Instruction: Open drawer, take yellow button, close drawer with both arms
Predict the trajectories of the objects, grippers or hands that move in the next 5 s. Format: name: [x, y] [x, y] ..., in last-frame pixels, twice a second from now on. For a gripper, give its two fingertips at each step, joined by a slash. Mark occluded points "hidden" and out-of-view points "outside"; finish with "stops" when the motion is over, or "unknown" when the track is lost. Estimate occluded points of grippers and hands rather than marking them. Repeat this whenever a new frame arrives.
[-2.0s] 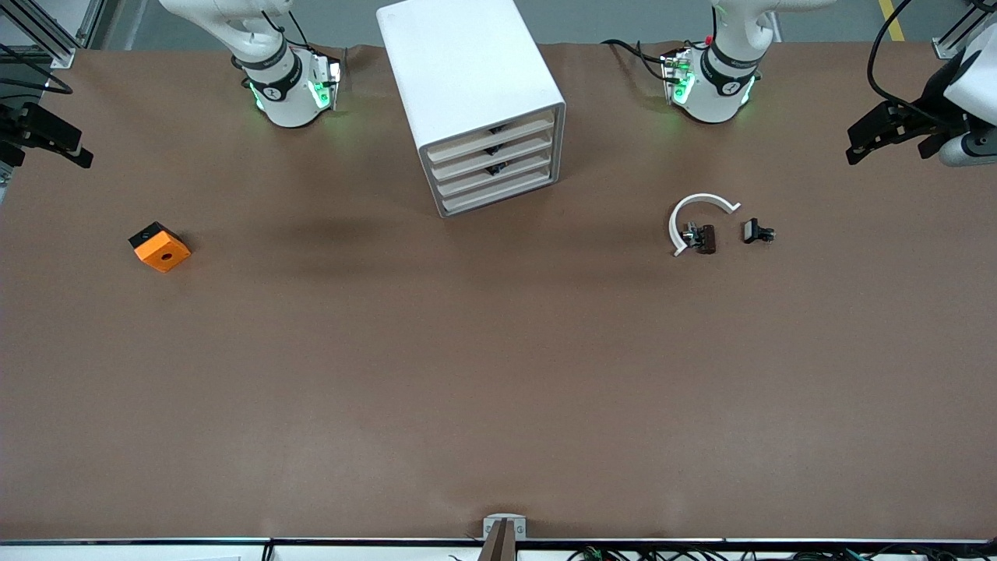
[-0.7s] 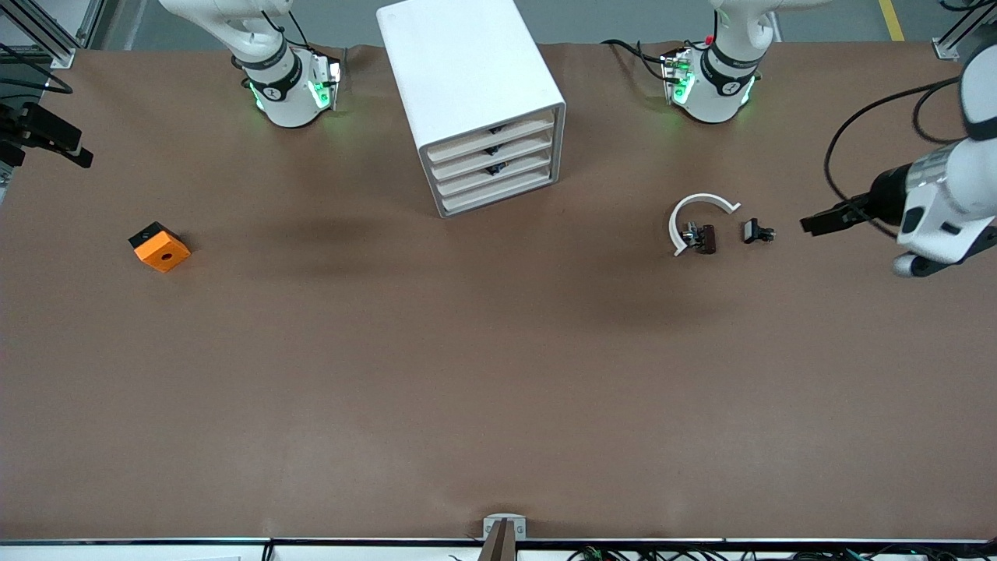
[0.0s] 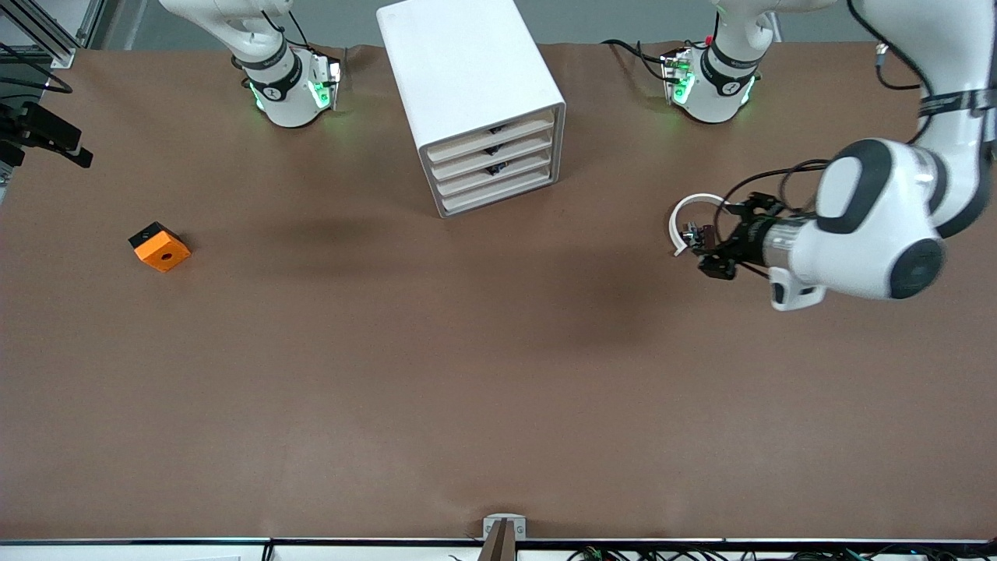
white top drawer: [474, 84] [474, 84] [474, 84] [474, 84] [474, 84] [474, 84] [474, 84] [474, 84] [493, 136] [498, 150] [497, 152]
yellow push button with dark body: hidden hidden hidden hidden hidden hidden hidden hidden [523, 151] [531, 167] [526, 172]
robot's left gripper: [694, 249]/[723, 207] [624, 245]/[637, 200] [581, 239]/[584, 196] [561, 233]/[556, 196] [538, 193]/[532, 159] [514, 165]/[510, 139] [502, 142]/[499, 127] [503, 139]/[502, 134] [522, 175]/[521, 170] [531, 193]/[530, 188] [545, 222]/[541, 193]
robot's right gripper: [24, 160]/[88, 162] [22, 160]/[86, 162] [21, 160]/[85, 161] [43, 176]/[103, 178] [61, 209]/[118, 212] [65, 220]/[121, 224] [65, 220]/[121, 224] [115, 217]/[167, 232] [210, 209]/[254, 237] [319, 174]/[360, 208] [386, 154]/[422, 189]

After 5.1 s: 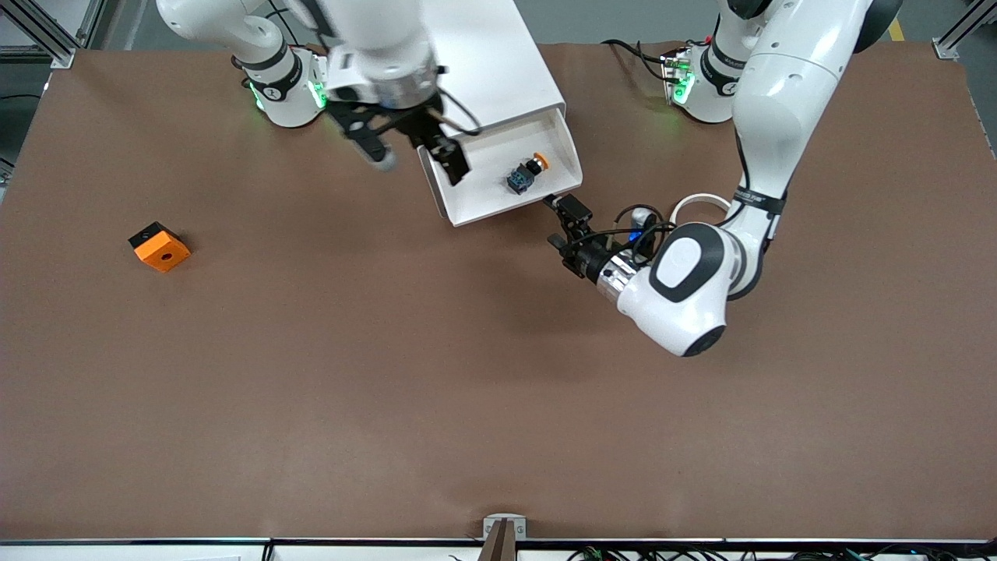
yellow push button with dark body: [525, 173] [525, 173] [525, 173] [525, 173] [525, 173] [525, 173] [525, 173] [525, 172] [526, 171] [474, 183] [331, 219]
robot's left gripper: [550, 232]/[545, 198] [591, 272]/[591, 225] [626, 272]/[647, 222] [642, 263]/[676, 219] [629, 238]/[675, 210] [614, 217]/[661, 198] [615, 208]/[662, 190] [615, 208]/[662, 191] [613, 207]/[659, 190] [607, 214]/[654, 198] [570, 225]/[615, 208]
robot's right gripper: [419, 146]/[454, 181] [482, 153]/[515, 186] [495, 170]/[527, 203] [504, 162]/[539, 192] [509, 159]/[545, 187] [508, 162]/[544, 189] [511, 167]/[539, 188] [510, 171]/[536, 190] [515, 176]/[531, 188] [485, 168]/[503, 180] [318, 198]/[341, 208]

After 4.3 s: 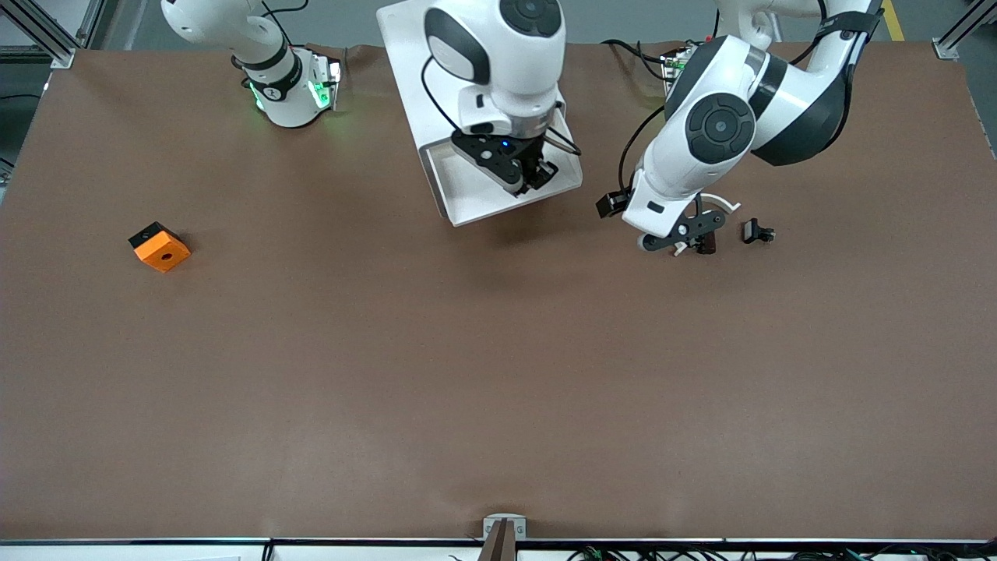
white top drawer: [497, 153] [497, 153] [497, 153] [496, 152] [491, 136] [481, 106] [474, 84] stops
yellow push button with dark body: [527, 170] [383, 206] [239, 242] [169, 279] [171, 296] [182, 308] [194, 315] [198, 316] stops
robot's left gripper: [610, 210]/[657, 193] [588, 221]/[633, 204] [549, 230]/[592, 214] [532, 226]/[573, 208] [509, 207]/[549, 187] [489, 172]/[528, 153] [483, 160]/[522, 142] [485, 167]/[523, 147] [545, 225]/[583, 196] [644, 257]/[685, 226] [719, 253]/[766, 226]
robot's right gripper: [508, 176]/[525, 188] [392, 177]/[413, 188] [212, 241]/[235, 249] [147, 288]/[167, 293] [161, 304]/[180, 308] [171, 317]/[189, 320] [183, 323]/[200, 326] [189, 324]/[206, 326] [183, 321]/[216, 324] [157, 292]/[200, 295] [100, 248]/[150, 251]

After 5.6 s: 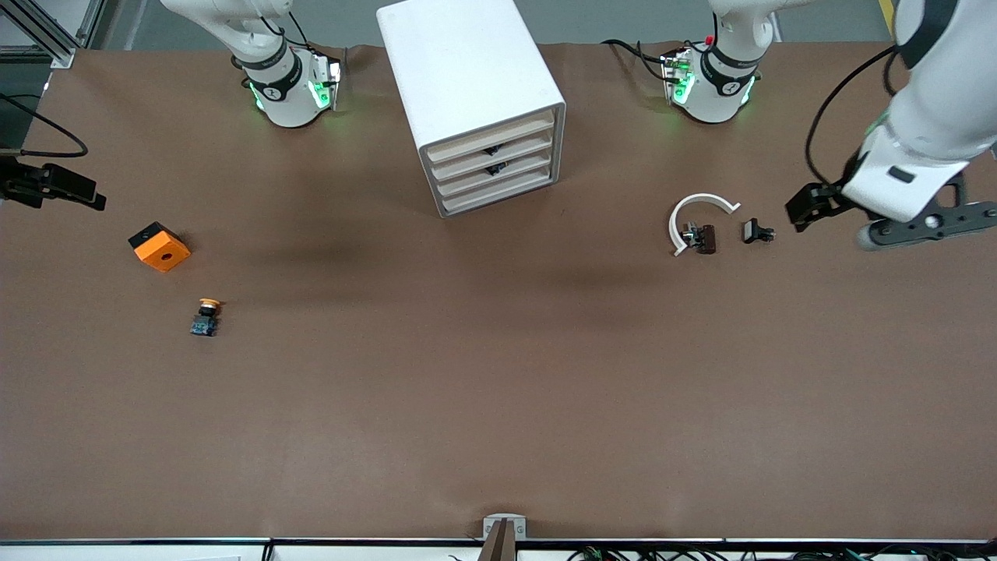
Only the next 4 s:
robot's left gripper: [797, 227]/[863, 214] [850, 202]/[919, 193] [848, 195]/[914, 188] [855, 185]/[922, 178] [862, 181]/[930, 175] stops
robot's right gripper: [43, 202]/[101, 204] [39, 200]/[98, 203] [13, 190]/[76, 192] [1, 171]/[66, 173] [2, 151]/[67, 153] [9, 141]/[73, 143] [7, 146]/[72, 148] [8, 154]/[74, 156] [11, 155]/[76, 156]

